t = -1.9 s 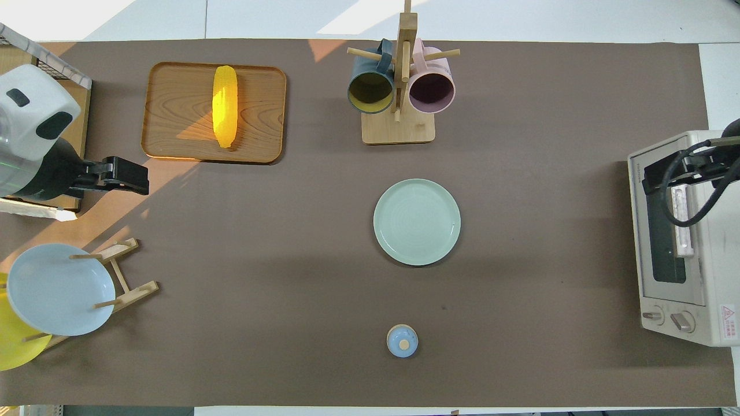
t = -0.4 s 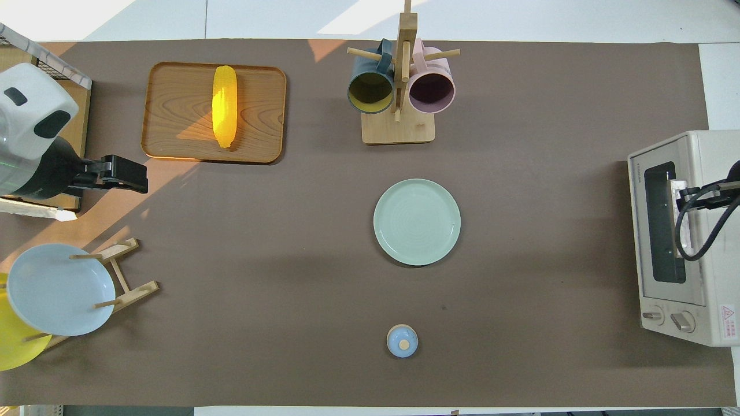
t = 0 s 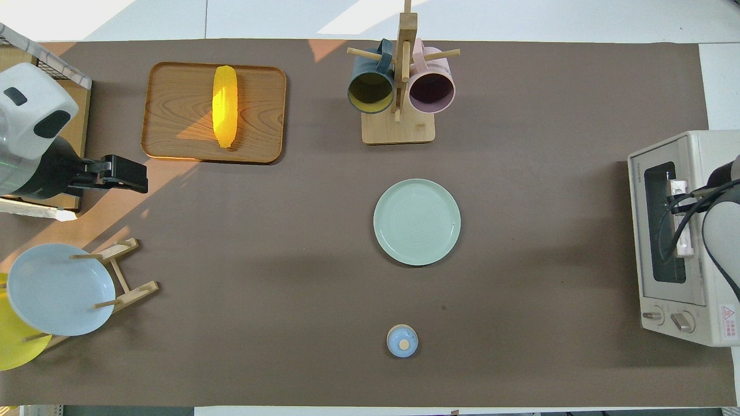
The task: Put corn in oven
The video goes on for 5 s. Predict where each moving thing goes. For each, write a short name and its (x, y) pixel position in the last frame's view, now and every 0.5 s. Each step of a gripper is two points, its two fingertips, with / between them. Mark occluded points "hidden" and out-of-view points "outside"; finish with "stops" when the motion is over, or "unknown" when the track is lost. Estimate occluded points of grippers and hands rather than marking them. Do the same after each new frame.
toaster oven door with window: (667, 220) (667, 220) (662, 221) (617, 224) (603, 226) stops
robot's left gripper: (140, 184)/(78, 188) (140, 179)/(78, 184) (138, 172)/(76, 176) (139, 171)/(78, 176) (142, 165)/(81, 170) (154, 159)/(95, 163) (200, 119)/(152, 122) (236, 100)/(196, 99) (249, 103)/(211, 101) (242, 102)/(205, 98) (234, 97)/(213, 94)
robot's right gripper: (680, 208)/(680, 209) (684, 214)/(683, 214) (672, 213)/(671, 214) (582, 215)/(582, 215) (556, 218)/(556, 218) (543, 211)/(526, 213) (530, 194)/(505, 197) (632, 189)/(595, 192) (645, 195)/(603, 198) (669, 193)/(609, 196) (670, 199)/(610, 202)

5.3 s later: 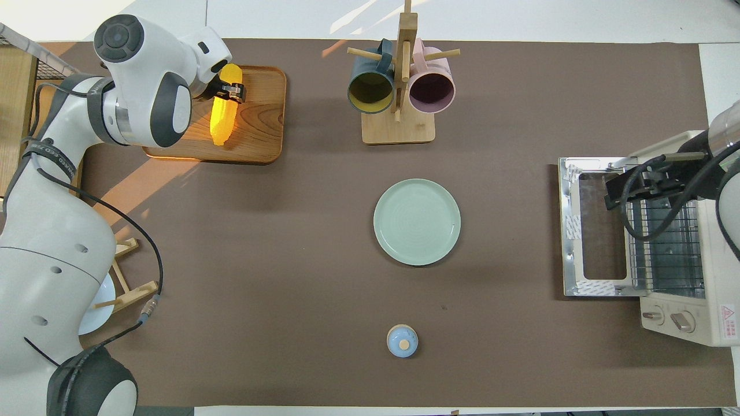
yellow corn cob: (225, 104) (253, 121) (346, 202) (402, 234) (413, 235) (413, 232) (413, 232) hidden hidden hidden hidden
pale green plate: (416, 222) (416, 222) (416, 222) (416, 222) (416, 222) (416, 222) (416, 222) (416, 222) (416, 222) (419, 222) (437, 218)
robot's left gripper: (237, 96)/(215, 93) (261, 106)/(236, 104) (360, 189)/(336, 187) (424, 226)/(401, 225) (427, 224)/(403, 222) (428, 204)/(386, 204) (334, 152)/(289, 154) (248, 121)/(202, 126) (164, 128)/(109, 134) (152, 148)/(94, 154) (155, 177)/(96, 179)
robot's right gripper: (670, 200)/(611, 203) (670, 200)/(610, 203) (669, 200)/(609, 202) (667, 200)/(608, 203) (667, 200)/(607, 203) (665, 200)/(606, 203) (617, 183)/(559, 189) (418, 203)/(371, 202) (391, 211)/(355, 211) (391, 223)/(371, 223) (396, 220)/(395, 220)

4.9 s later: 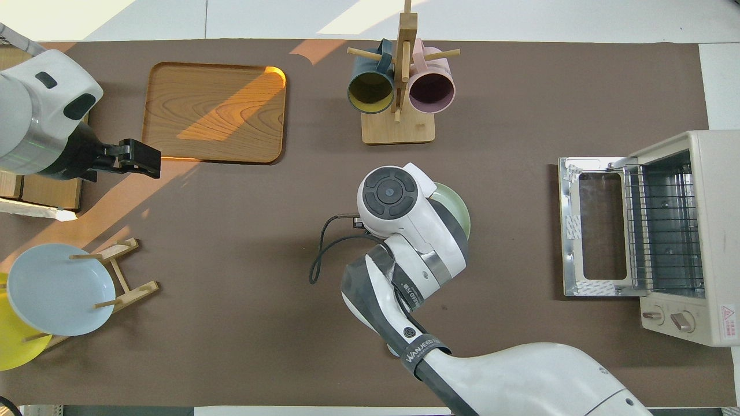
yellow corn cob: hidden (492, 216) (577, 215) (658, 220) (683, 218) hidden (663, 228) hidden hidden hidden hidden
pale green plate: (427, 222) (476, 211) (548, 213) hidden hidden hidden hidden (689, 220) (689, 220) hidden hidden
toaster oven door with window: (601, 226) (601, 226) (601, 226) (601, 226) (601, 226) (601, 226) (601, 226) (601, 226) (601, 226) (611, 225) (663, 221)
robot's left gripper: (153, 169)/(93, 173) (156, 188)/(98, 187) (162, 189)/(105, 189) (168, 192)/(112, 192) (169, 198)/(113, 197) (167, 198)/(111, 198) (163, 197)/(106, 197) (154, 195)/(97, 197) stops
robot's right gripper: (387, 225)/(387, 225) (429, 212)/(428, 212) (526, 205)/(525, 205) (596, 217)/(594, 217) (623, 219)/(622, 219) (629, 217)/(609, 220) (566, 207)/(565, 207) (553, 225)/(553, 225) (555, 231)/(554, 231) (570, 227)/(570, 227) (671, 221)/(671, 221)

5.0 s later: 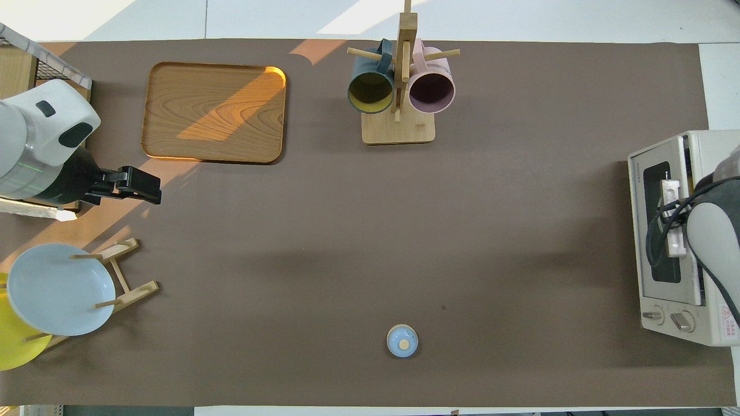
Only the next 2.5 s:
robot's right gripper: (672, 221)/(671, 221) (700, 214)/(683, 217) (705, 205)/(643, 210) (689, 196)/(627, 201) stops

